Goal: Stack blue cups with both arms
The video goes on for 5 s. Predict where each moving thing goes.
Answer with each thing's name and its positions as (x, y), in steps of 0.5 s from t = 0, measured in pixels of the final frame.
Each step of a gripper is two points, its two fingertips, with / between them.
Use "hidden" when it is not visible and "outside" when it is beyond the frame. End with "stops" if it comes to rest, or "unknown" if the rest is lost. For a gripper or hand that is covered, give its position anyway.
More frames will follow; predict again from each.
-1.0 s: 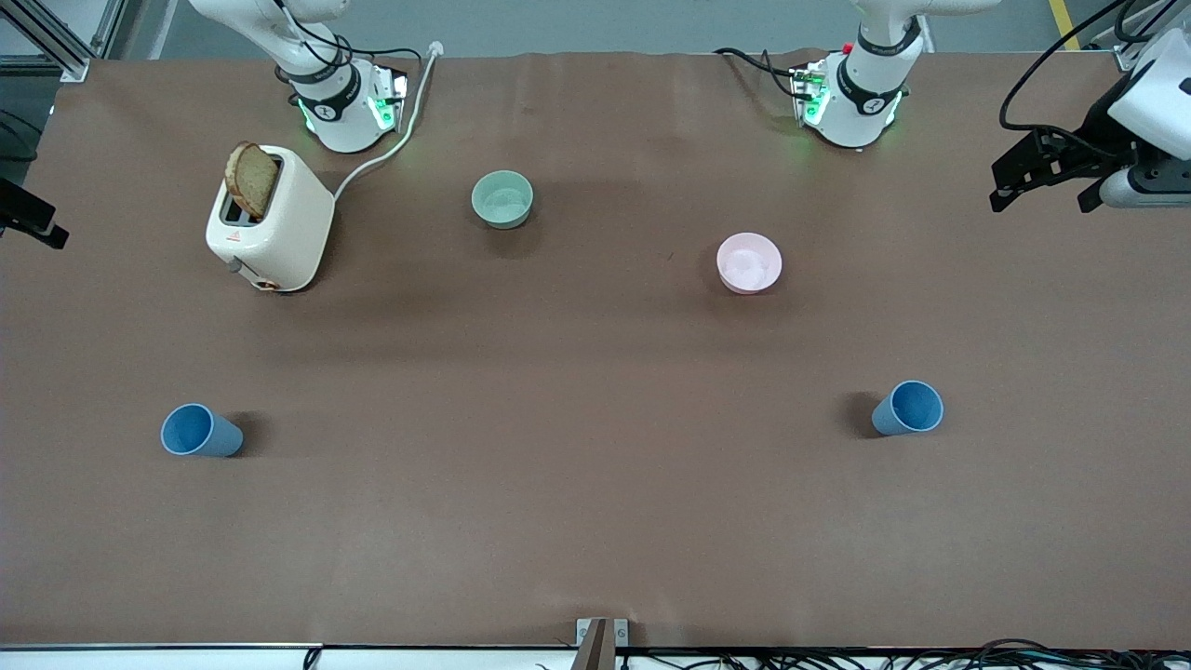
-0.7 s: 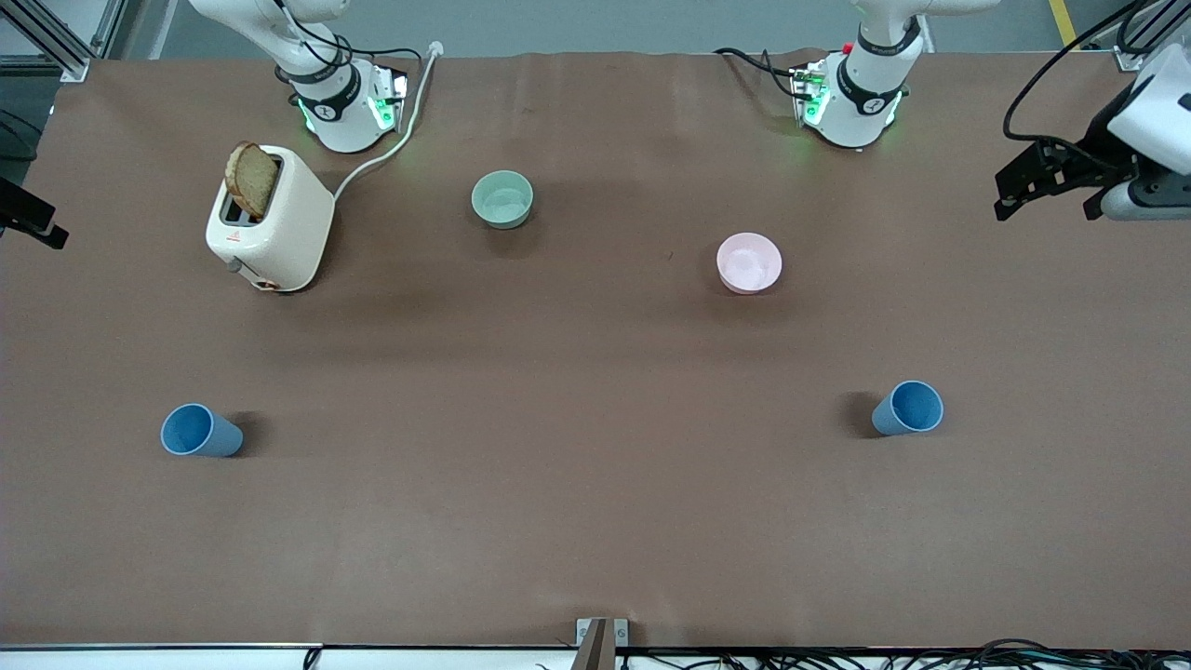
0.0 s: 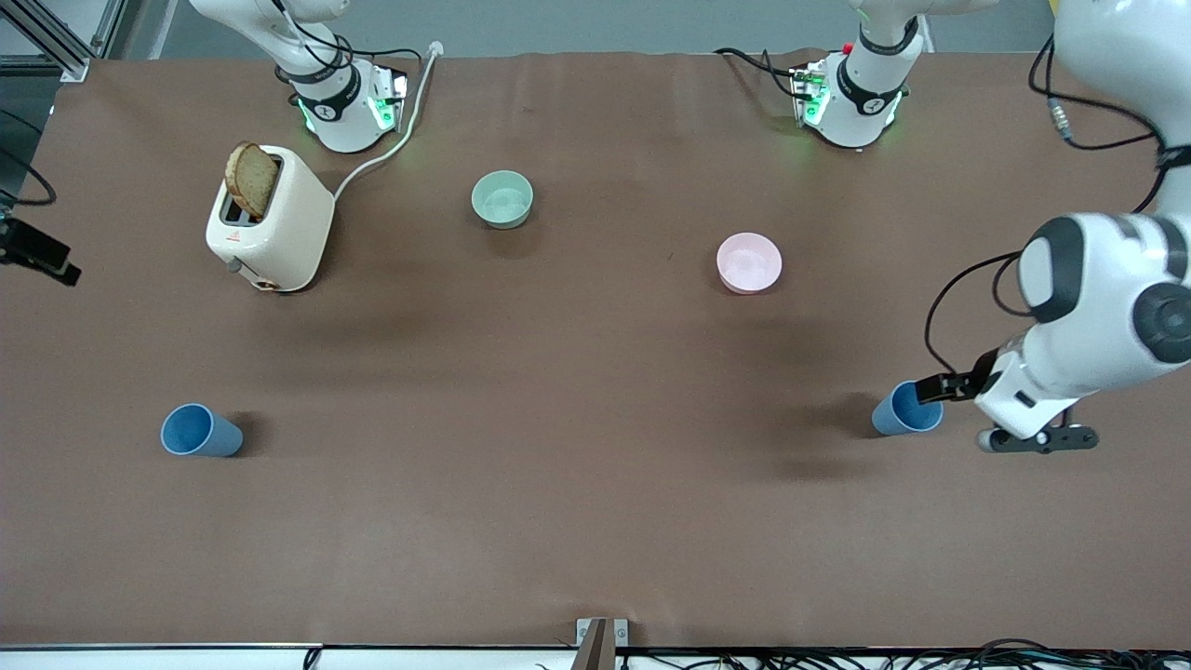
blue cup: (908, 408) (908, 408) (899, 405) (796, 382) (718, 364) (649, 348) (600, 337) stops
blue cup: (199, 432) (199, 432) (199, 432) (199, 432) (201, 417) (204, 398) (225, 370) (395, 328) (544, 305) (588, 305) (605, 308)
robot's left gripper: (924, 397)/(984, 395) (913, 407)/(957, 403) (921, 405)/(933, 404) (842, 396)/(845, 396) (648, 312)/(651, 312) (615, 328)/(618, 327) (615, 366)/(649, 354) (769, 376)/(836, 361) (935, 316)/(1015, 314) (993, 263)/(1074, 264) (993, 261)/(1074, 262)
robot's right gripper: outside/(74, 275) (50, 354)/(117, 362) (138, 395)/(194, 401) (147, 419)/(200, 422) (172, 427)/(199, 428) (185, 421)/(186, 421) (201, 367)/(203, 367) (375, 326)/(377, 326) (521, 303)/(523, 304) (562, 304)/(564, 304) (580, 305)/(582, 305)

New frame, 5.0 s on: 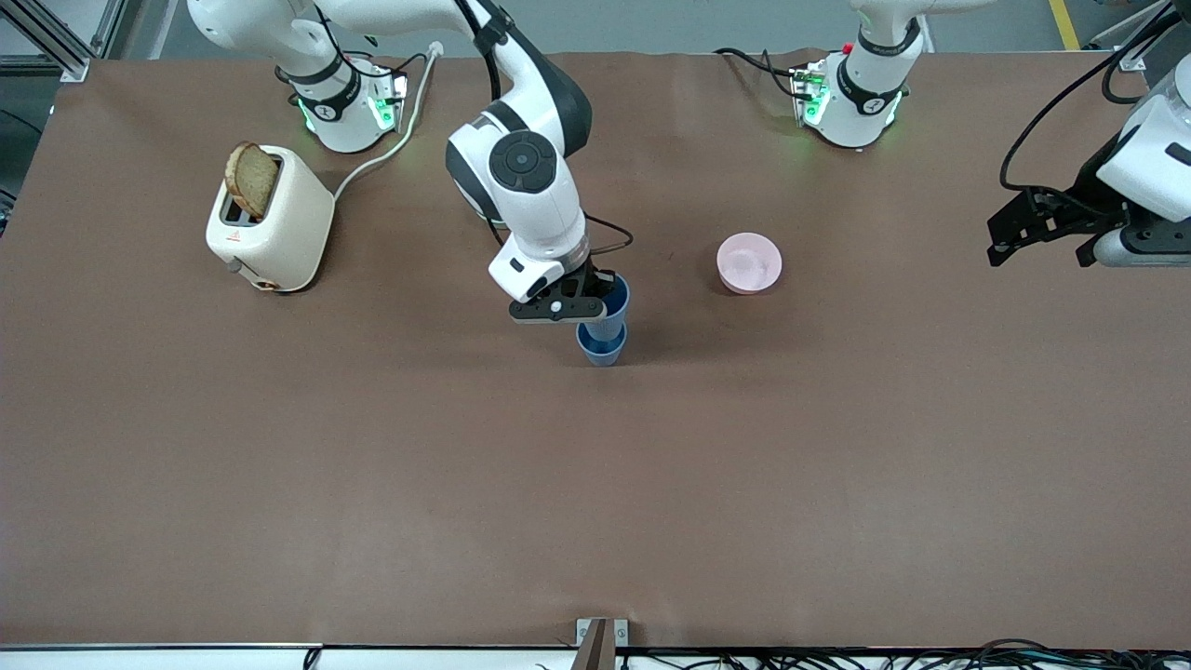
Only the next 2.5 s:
blue cup: (605, 307) (603, 319) (601, 331) stops
robot's right gripper: (580, 305)/(582, 305) (582, 307)/(584, 307) (531, 321)/(573, 322) (299, 322)/(363, 336) (97, 268)/(164, 283) outside/(53, 207)

